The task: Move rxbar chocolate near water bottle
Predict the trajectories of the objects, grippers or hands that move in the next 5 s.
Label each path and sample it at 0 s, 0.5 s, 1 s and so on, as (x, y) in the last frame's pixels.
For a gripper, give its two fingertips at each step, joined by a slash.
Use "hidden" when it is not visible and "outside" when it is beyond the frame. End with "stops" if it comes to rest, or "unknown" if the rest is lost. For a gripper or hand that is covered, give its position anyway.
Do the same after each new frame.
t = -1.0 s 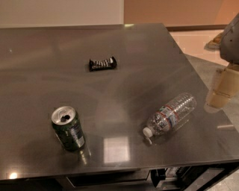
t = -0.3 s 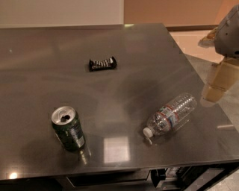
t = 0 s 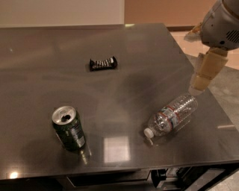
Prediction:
robot gripper: (194, 92)/(186, 38) (174, 79)/(165, 33) (153, 70)/(146, 29) (138, 66)/(132, 29) (128, 65)/(125, 32) (122, 67)/(121, 36) (118, 70)/(118, 41) (112, 73)/(116, 46) (109, 75)/(115, 51) (108, 73)/(112, 55) (106, 72)/(109, 60)

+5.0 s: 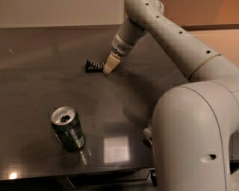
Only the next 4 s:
black rxbar chocolate bar: (99, 67) (99, 67) (101, 66) (112, 68) (123, 69) (133, 72) (143, 77) (151, 82) (155, 84)
robot gripper: (106, 72)/(109, 60) (107, 68)/(107, 63) (109, 66)/(109, 63) (121, 67)/(121, 63) (134, 68)/(133, 64) (145, 70)/(144, 66) (156, 75)/(154, 71) (165, 79)/(162, 75) (169, 81)/(167, 76)

